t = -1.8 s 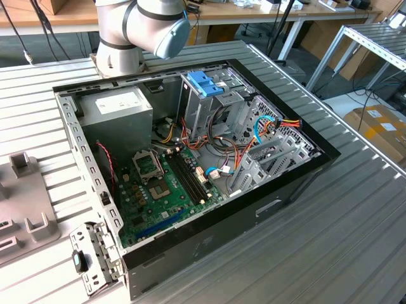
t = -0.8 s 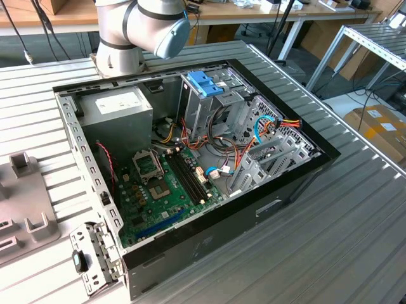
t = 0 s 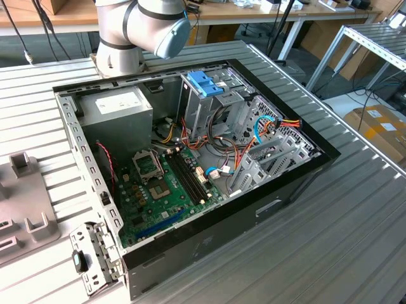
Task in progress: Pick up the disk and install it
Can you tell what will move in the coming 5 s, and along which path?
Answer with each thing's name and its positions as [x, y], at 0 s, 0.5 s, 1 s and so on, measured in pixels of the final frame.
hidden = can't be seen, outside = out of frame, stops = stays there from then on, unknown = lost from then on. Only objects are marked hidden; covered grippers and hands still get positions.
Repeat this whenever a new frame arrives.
hard disk in blue caddy: hidden hidden [1, 85] [2, 83] [3, 81] [3, 79] [4, 75] [5, 72] [5, 69] [6, 66] [7, 63]

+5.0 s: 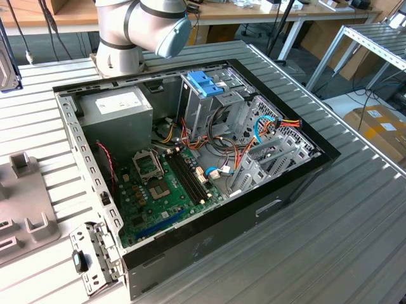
hard disk in blue caddy: [7, 63] [8, 60] [8, 57] [9, 54] [10, 52] [12, 51] [13, 50] [13, 49] [14, 48] stops

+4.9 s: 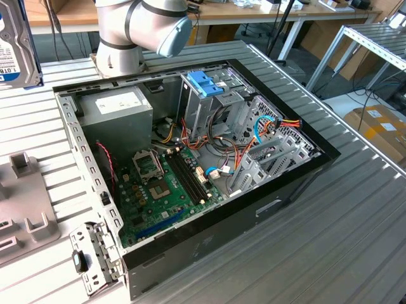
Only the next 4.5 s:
hard disk in blue caddy: [16, 47] [17, 46] [18, 45] [19, 45] [20, 44] [21, 44] [23, 43] [24, 43] [25, 42] [27, 42]

